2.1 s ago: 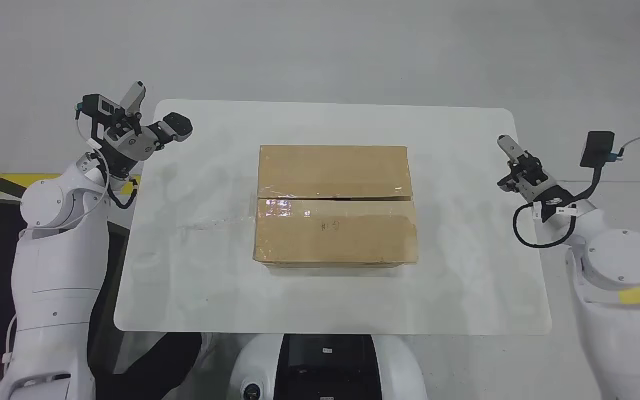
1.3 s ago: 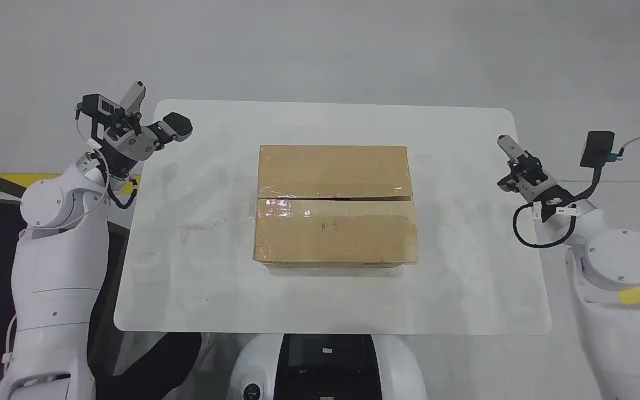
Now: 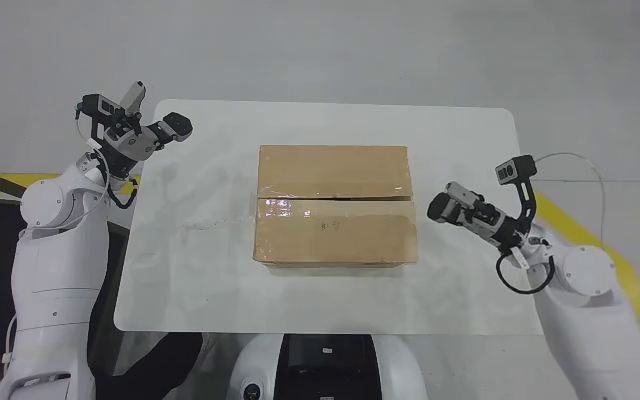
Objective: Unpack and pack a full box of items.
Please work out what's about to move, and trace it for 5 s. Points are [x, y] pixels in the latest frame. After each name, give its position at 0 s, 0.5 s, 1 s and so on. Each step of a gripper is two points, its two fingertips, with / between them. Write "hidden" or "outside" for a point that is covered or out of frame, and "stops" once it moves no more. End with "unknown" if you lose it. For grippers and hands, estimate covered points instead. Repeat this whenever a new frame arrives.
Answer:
cardboard box: [335, 207] [335, 207] [336, 207] [337, 208] [336, 213] [336, 230] [335, 228] [335, 227] [335, 224] [335, 233] [335, 236]
robot's right gripper: [451, 185]/[427, 199] [443, 193]/[415, 206] [463, 195]/[417, 209] [482, 209]/[419, 218] [493, 232]/[419, 237] [458, 295]/[397, 293] [431, 302]/[392, 306] [416, 290]/[394, 300] [409, 279]/[390, 295] [428, 288]/[397, 299] [472, 244]/[419, 251]

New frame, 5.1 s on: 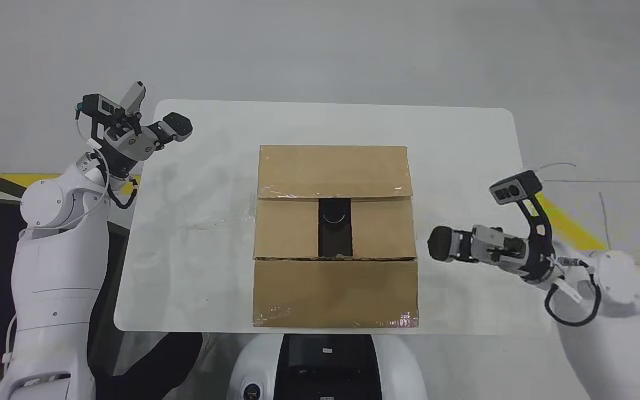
robot's left gripper: [189, 121]/[140, 84] [189, 121]/[140, 84] [189, 121]/[140, 84] [206, 138]/[168, 105] [232, 177]/[200, 152] [259, 207]/[231, 187] [273, 223]/[260, 199] [272, 218]/[263, 191] [273, 207]/[266, 177] [275, 186]/[256, 152] [275, 152]/[248, 114]
robot's right gripper: [479, 230]/[426, 238] [506, 187]/[449, 202] stops

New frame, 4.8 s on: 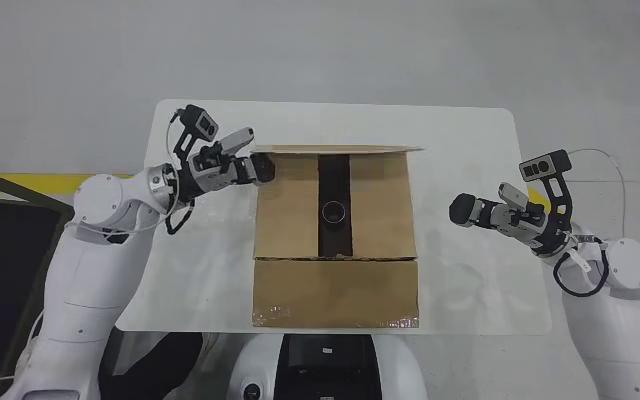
cardboard box: [335, 236] [335, 221] [335, 211] stops
robot's left gripper: [274, 167]/[251, 133] [281, 134]/[256, 92] [275, 110]/[263, 67] [272, 108]/[276, 65] [262, 117]/[275, 77] [256, 105]/[263, 62] [235, 98]/[223, 60] [207, 137]/[187, 115] [199, 145]/[181, 123] stops
robot's right gripper: [506, 186]/[449, 202] [506, 186]/[449, 202] [506, 186]/[449, 202] [506, 186]/[449, 202] [506, 186]/[449, 202] [506, 186]/[449, 202] [506, 186]/[449, 202] [506, 186]/[449, 202] [506, 186]/[449, 202] [506, 186]/[449, 202] [468, 188]/[417, 207]

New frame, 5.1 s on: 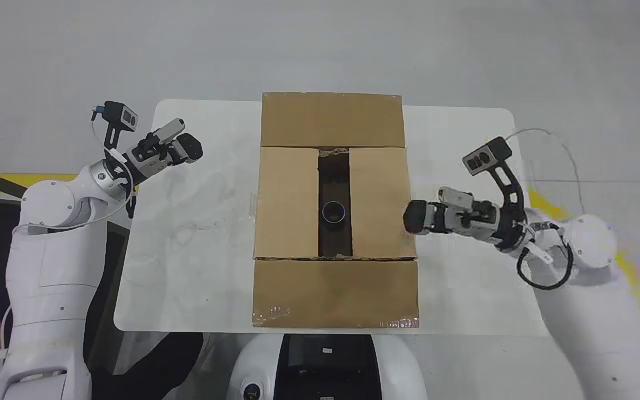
cardboard box: [335, 212] [335, 212] [335, 212] [335, 212] [334, 213] [332, 214] [331, 214] [317, 211] [313, 211] [315, 212] [325, 214]
robot's left gripper: [199, 145]/[182, 123] [199, 145]/[182, 123] [199, 145]/[182, 123] [199, 145]/[181, 123] [199, 145]/[181, 123] [199, 145]/[181, 123] [194, 133]/[172, 111] [193, 113]/[153, 86] [218, 134]/[198, 106] [219, 160]/[208, 130] [241, 181]/[237, 154]
robot's right gripper: [445, 192]/[401, 212] [362, 211]/[348, 230] [325, 216]/[330, 231] [306, 218]/[317, 235] [307, 221]/[304, 236] [282, 234]/[277, 242] [235, 236]/[244, 234] [198, 254]/[218, 242] [184, 256]/[207, 243] [276, 194]/[271, 198] [327, 184]/[311, 189]

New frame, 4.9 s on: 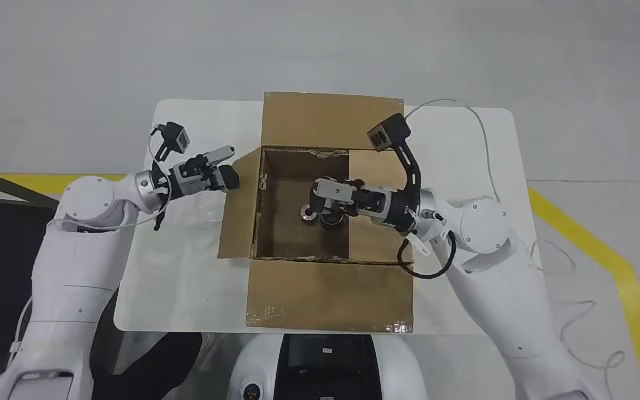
cardboard box: [322, 213] [337, 216] [333, 217] [326, 216] [326, 216] [326, 216] [326, 216] [327, 213] [329, 211] [330, 211] [335, 210]
small silver metal ring: [309, 213] [316, 216] [319, 217] [319, 217] [319, 217] [319, 217] [319, 217] [321, 215] stops
dark metal cylinder: [332, 216] [339, 218] [342, 219] [342, 219] [342, 219] [342, 219] [342, 219] [344, 217] stops
robot's left gripper: [237, 178]/[232, 150] [255, 190]/[254, 166] [251, 179]/[251, 156] [260, 160]/[264, 135] [302, 162]/[322, 136] [333, 171]/[366, 151] [349, 172]/[385, 152] [359, 170]/[398, 148] [378, 162]/[414, 137] [398, 165]/[435, 139] [366, 157]/[395, 132]
robot's right gripper: [320, 186]/[306, 190] [334, 184]/[316, 190] [355, 185]/[334, 192] [383, 215]/[360, 217] [407, 241]/[377, 244] [404, 268]/[373, 268] [392, 275]/[362, 277] [404, 279]/[371, 282] [400, 278]/[370, 285] [409, 257]/[376, 263] [449, 254]/[406, 249]

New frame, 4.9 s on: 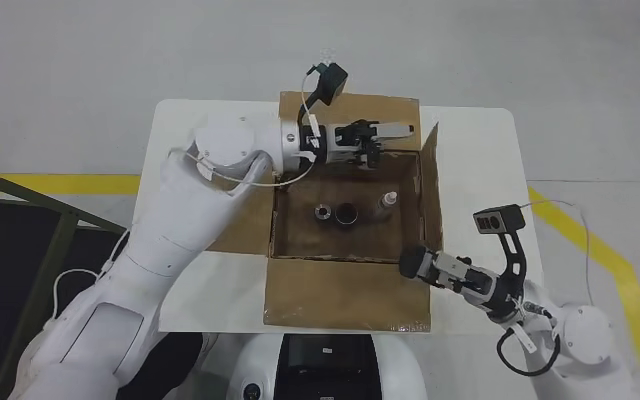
cardboard box: [333, 210] [342, 210] [347, 210] [346, 211] [334, 212] [315, 212] [316, 212] [322, 212] stops
small silver metal ring: [323, 213] [323, 213] [323, 213] [323, 213] [320, 213] [307, 213] [302, 213] stops
dark metal cylinder: [346, 215] [346, 215] [346, 215] [346, 215] [343, 215] [330, 216] [325, 216] stops
small white-capped bottle: [385, 206] [385, 206] [385, 206] [385, 206] [382, 206] [369, 205] [364, 205] stops
robot's left gripper: [378, 154]/[411, 129] [316, 172]/[332, 148] [258, 158]/[235, 121] [233, 143]/[194, 101] [233, 143]/[194, 101] [233, 143]/[194, 101] [233, 143]/[194, 101] [216, 136]/[172, 92] [206, 130]/[159, 84] stops
robot's right gripper: [439, 257]/[399, 253] [479, 238]/[432, 234] [491, 211]/[450, 216] [487, 191]/[454, 204] [453, 172]/[437, 196] [418, 166]/[409, 192] [420, 163]/[418, 184] [380, 180]/[406, 172] [346, 213]/[387, 179] [343, 215]/[383, 180] [334, 227]/[371, 181]

